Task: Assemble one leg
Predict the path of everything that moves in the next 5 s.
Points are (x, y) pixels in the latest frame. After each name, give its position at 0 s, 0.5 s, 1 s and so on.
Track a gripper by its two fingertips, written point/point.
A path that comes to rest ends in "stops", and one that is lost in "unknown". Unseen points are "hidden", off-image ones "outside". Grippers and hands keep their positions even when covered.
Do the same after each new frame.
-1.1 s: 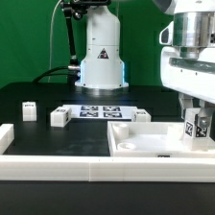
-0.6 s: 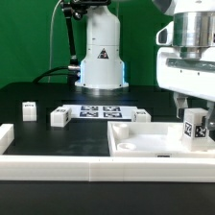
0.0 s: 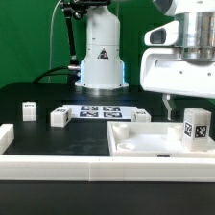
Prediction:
gripper: (178, 120)/outside (176, 122)/outside (177, 123)/outside (187, 123)/(205, 123) (187, 123)/(205, 124) (188, 123)/(207, 125) (190, 122)/(205, 125) (193, 121)/(201, 125) (188, 119)/(206, 127) (179, 120)/(213, 127) (177, 122)/outside

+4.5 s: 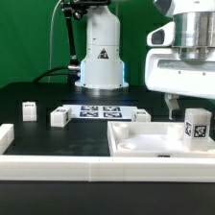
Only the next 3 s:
white table leg: (197, 130) (197, 130) (197, 130) (197, 130) (195, 130) (185, 129) (177, 129)
white square tabletop: (161, 141) (161, 141) (161, 141) (161, 141) (159, 141) (151, 138) (145, 136)
gripper: (179, 120)/(213, 127) (177, 122)/outside (178, 123)/outside (188, 123)/(207, 124) (187, 123)/(206, 124) (178, 122)/(196, 125) (170, 121)/(187, 125)

